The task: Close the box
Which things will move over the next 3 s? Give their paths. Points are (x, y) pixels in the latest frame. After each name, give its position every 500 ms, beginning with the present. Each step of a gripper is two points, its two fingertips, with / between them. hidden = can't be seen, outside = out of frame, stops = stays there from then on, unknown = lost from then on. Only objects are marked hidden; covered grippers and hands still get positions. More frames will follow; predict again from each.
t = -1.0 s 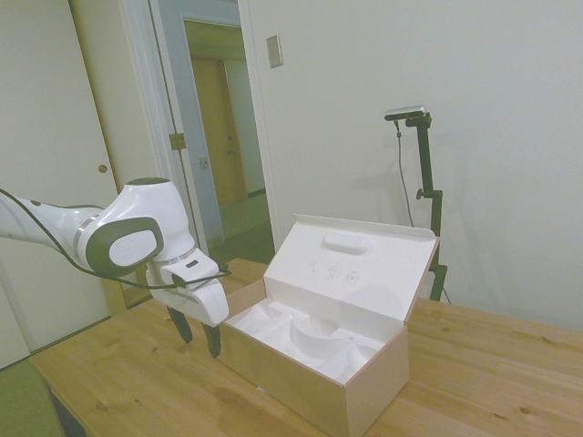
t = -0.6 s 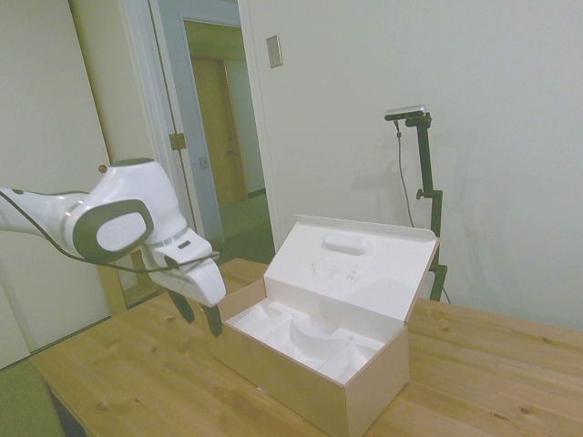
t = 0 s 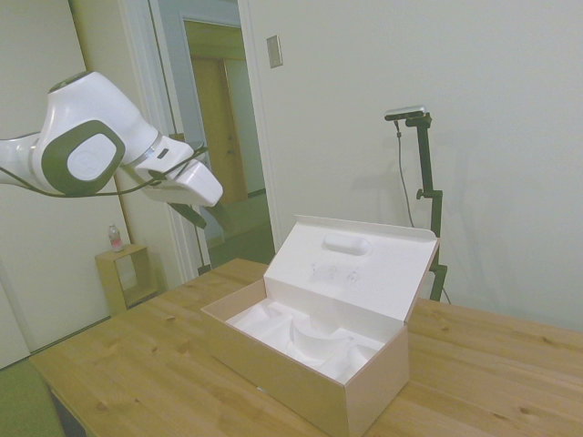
gripper: (230, 232)/(205, 229) (268, 183)/(244, 184) (308, 179)/(284, 179) (337, 184)/(313, 184) (363, 210)/(339, 208) (371, 231)/(347, 228) (343, 223)/(319, 216)

